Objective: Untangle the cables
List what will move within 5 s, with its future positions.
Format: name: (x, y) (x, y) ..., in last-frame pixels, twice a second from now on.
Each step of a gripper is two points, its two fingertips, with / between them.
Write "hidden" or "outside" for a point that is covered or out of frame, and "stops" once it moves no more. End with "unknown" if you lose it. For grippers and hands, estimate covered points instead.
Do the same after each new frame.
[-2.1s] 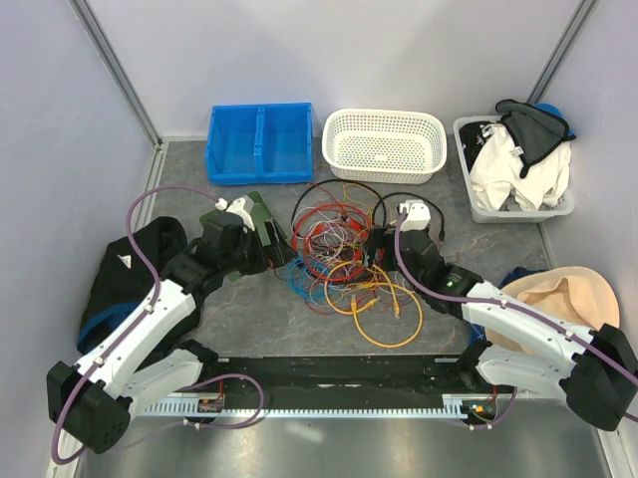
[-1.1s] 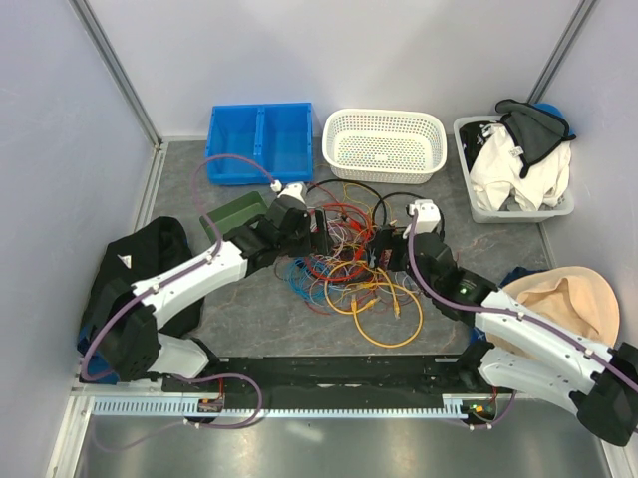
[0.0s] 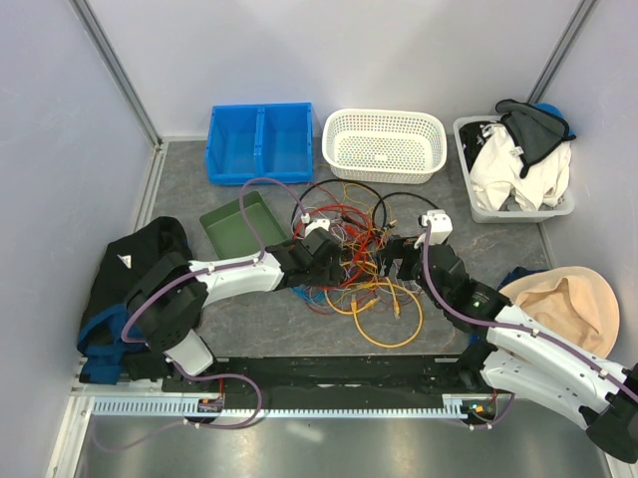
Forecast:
yellow ethernet cable: (384, 315) (381, 298) (368, 228) (373, 231) (365, 229) (355, 236) (351, 241) (353, 237) (374, 200) (401, 148) (382, 140)
yellow ethernet cable: (361, 289) (364, 287) (381, 278) (393, 266) stops
thick red cable: (337, 252) (340, 248) (357, 233) (373, 247) (384, 267) (387, 272) stops
thin white wire: (347, 257) (363, 264) (390, 275) (393, 277) stops
thin yellow wire: (361, 224) (361, 227) (363, 238) stops
robot's left gripper: (315, 278)/(338, 279) (329, 274)/(329, 274) (349, 206)/(349, 206) (341, 227)/(341, 227) (339, 211)/(339, 211) (334, 229)/(334, 229) (330, 230)/(330, 230) (328, 234)/(328, 234) (307, 234)/(338, 241) (288, 253)/(321, 253) (283, 276)/(314, 273)
robot's right gripper: (377, 252)/(408, 249) (381, 252)/(412, 250) (384, 245)/(414, 243) (391, 241)/(421, 239) (386, 235)/(416, 234) (356, 219)/(377, 223) (343, 214)/(356, 224) (345, 201)/(347, 203) (360, 177)/(360, 177) (391, 110)/(391, 110) (373, 104)/(373, 104)

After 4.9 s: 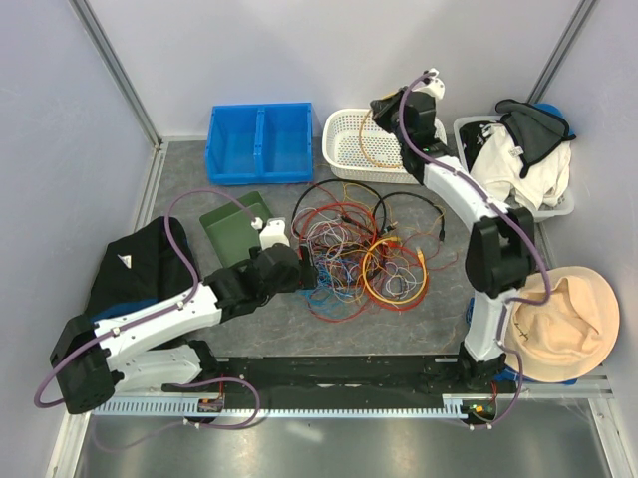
yellow ethernet cable: (383, 139) (373, 140) (367, 151) stops
yellow ethernet cable: (394, 271) (394, 271) (394, 271) (394, 271) (391, 274) (387, 269) (386, 263) (389, 262) (388, 261) (375, 245) (360, 224)
thick red cable: (387, 272) (387, 272) (387, 272) (387, 272) (385, 277) (383, 283) stops
thin white wire: (396, 282) (396, 282) (396, 282) (396, 282) (392, 285) (389, 291) stops
thin yellow wire: (363, 243) (363, 243) (363, 243) (363, 243) (363, 243) (361, 246) (361, 247) (361, 247) (361, 247) (359, 239) (357, 228)
robot's left gripper: (284, 273)/(316, 271) (280, 285)/(311, 281) (284, 282)/(315, 278) (287, 282)/(316, 277) (288, 287)/(317, 282) (302, 258)/(330, 258) (328, 238)/(352, 244) (345, 243)/(368, 249) (373, 256)/(373, 257) (345, 218)/(345, 218) (340, 204)/(340, 204)
robot's right gripper: (376, 104)/(376, 104) (357, 93)/(376, 104) (367, 111)/(396, 124) (354, 249)/(381, 250) (355, 278)/(361, 278) (353, 251)/(353, 251) (359, 266)/(359, 266) (366, 286)/(366, 286) (365, 287)/(366, 286) (377, 255)/(405, 247) (361, 240)/(386, 234)

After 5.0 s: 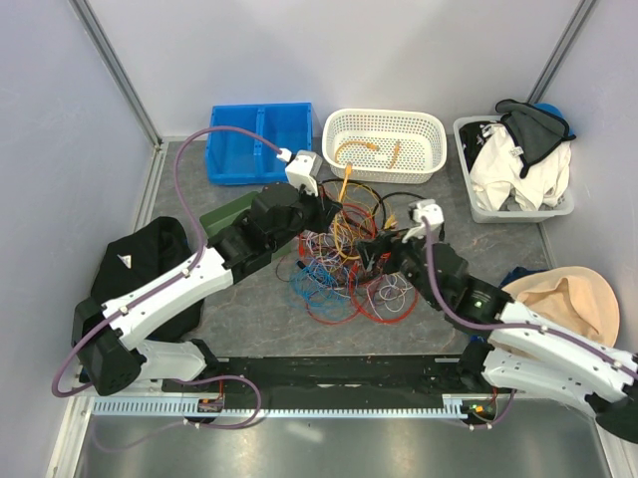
yellow ethernet cable: (359, 222) (355, 217) (356, 219) (373, 233) (377, 241) (381, 243) (386, 244) (401, 241) (410, 211) (424, 188) (438, 165)
thin yellow wire: (357, 227) (355, 224) (356, 225) (359, 231) (361, 234) (363, 237) (362, 235) (357, 224) (363, 224) (367, 220) (371, 215)
robot's left gripper: (340, 204)/(340, 204) (342, 198)/(342, 198) (343, 200)/(343, 200) (299, 208)/(332, 204) (313, 222)/(341, 221) (350, 250)/(367, 262) (369, 270)/(369, 270) (325, 198)/(325, 198) (340, 237)/(340, 237) (352, 229)/(352, 229) (309, 244)/(335, 239)
robot's right gripper: (356, 241)/(381, 235) (340, 248)/(352, 242) (335, 249)/(342, 246) (362, 240)/(362, 240) (370, 256)/(370, 256) (373, 255)/(373, 255) (377, 257)/(377, 257) (392, 252)/(392, 252) (398, 221)/(398, 221) (396, 201)/(396, 201) (422, 182)/(422, 182)

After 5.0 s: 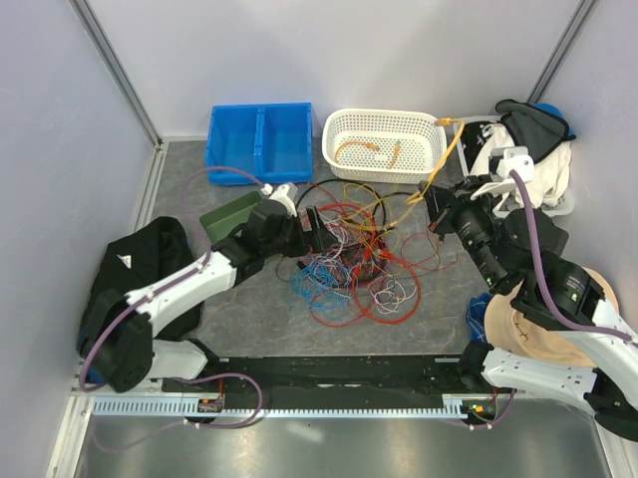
yellow ethernet cable: (439, 164) (414, 183) (386, 190) (388, 192) (370, 184) (370, 140) (370, 144) stops
thin yellow wire: (371, 215) (374, 228) (367, 232) (367, 234) (351, 292) (353, 314) stops
robot's left gripper: (309, 244)/(335, 239) (314, 217)/(336, 218) (355, 218)/(372, 232) (374, 222)/(379, 228) (370, 191)/(370, 191) (368, 145)/(368, 145) (356, 127)/(383, 125) (332, 167)/(364, 168) (300, 276)/(331, 279) (285, 292)/(315, 291) (280, 289)/(309, 287)
robot's right gripper: (422, 182)/(422, 182) (402, 199)/(402, 199) (379, 208)/(379, 208) (376, 212)/(376, 212) (386, 228)/(420, 224) (395, 239)/(426, 237) (393, 238)/(424, 235) (374, 248)/(406, 245) (362, 268)/(386, 264) (354, 294)/(370, 289) (355, 294)/(356, 294)

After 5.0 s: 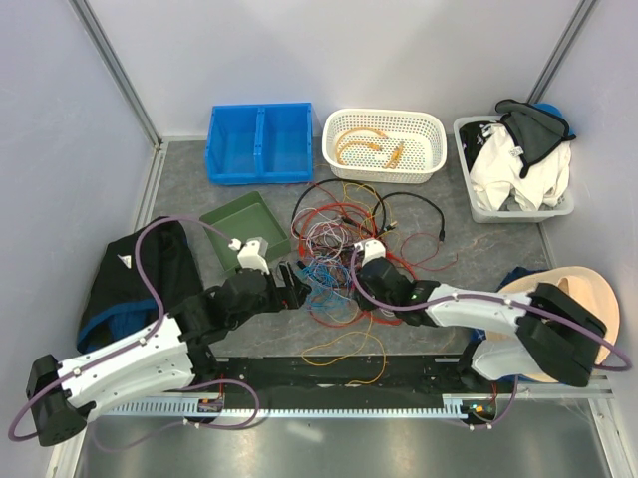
thick red cable: (386, 287) (386, 287) (384, 287) (384, 287) (381, 275) (378, 259) (375, 246) (372, 243) (354, 223) (348, 219) (346, 220)
thin white wire: (392, 293) (390, 295) (387, 296) (386, 296) (384, 288) (381, 277) (379, 268) (381, 272) (390, 296) stops
thin yellow wire: (353, 315) (355, 313) (356, 313) (356, 313) (364, 310) (373, 306) (382, 303) (383, 301) (389, 293) (388, 289) (388, 287)
thin red wire: (340, 303) (340, 303) (340, 303) (340, 303) (343, 293) (346, 281) (349, 271) (348, 276) (342, 305) stops
robot's left gripper: (280, 289)/(309, 287) (271, 267)/(301, 264) (271, 265)/(301, 262) (271, 269)/(301, 266) (271, 268)/(300, 265) (294, 251)/(319, 255) (344, 245)/(357, 261) (369, 248)/(373, 254) (353, 224)/(353, 224) (337, 217)/(337, 217) (342, 224)/(342, 224)
robot's right gripper: (355, 294)/(356, 294) (358, 221)/(358, 221) (346, 270)/(365, 263) (352, 293)/(364, 289) (359, 278)/(359, 278) (357, 226)/(357, 226) (354, 230)/(354, 230) (354, 229)/(354, 229) (373, 220)/(406, 218) (359, 251)/(384, 241) (335, 254)/(355, 243)

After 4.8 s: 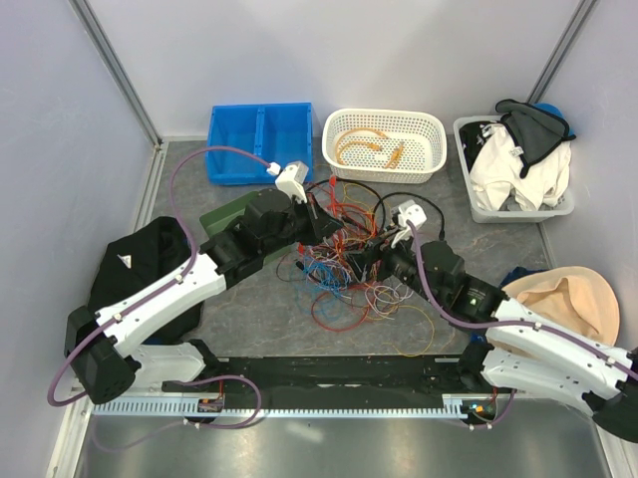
thick red cable: (344, 217) (349, 225) (378, 204) (378, 209) (369, 217) (361, 210) (354, 188) (354, 201) (356, 203) (346, 197) (333, 176)
thin yellow wire: (388, 287) (388, 289) (390, 271) (390, 268) (388, 270) (387, 268) (384, 260) (383, 261) (381, 259) (373, 249) (377, 248)
robot's left gripper: (342, 223)/(342, 223) (329, 225)/(351, 225) (315, 238)/(347, 238) (325, 234)/(344, 250) (352, 236)/(371, 266) (366, 238)/(366, 238) (364, 199)/(364, 199) (364, 210)/(364, 210) (366, 215)/(366, 215) (347, 200)/(347, 200) (338, 189)/(338, 189)
robot's right gripper: (344, 253)/(366, 241) (346, 250)/(346, 250) (382, 211)/(382, 211) (373, 227)/(373, 227) (363, 230)/(363, 230) (361, 225)/(383, 221) (386, 229)/(412, 226) (351, 260)/(373, 249) (353, 258)/(360, 256) (388, 231)/(388, 231) (400, 240)/(400, 240)

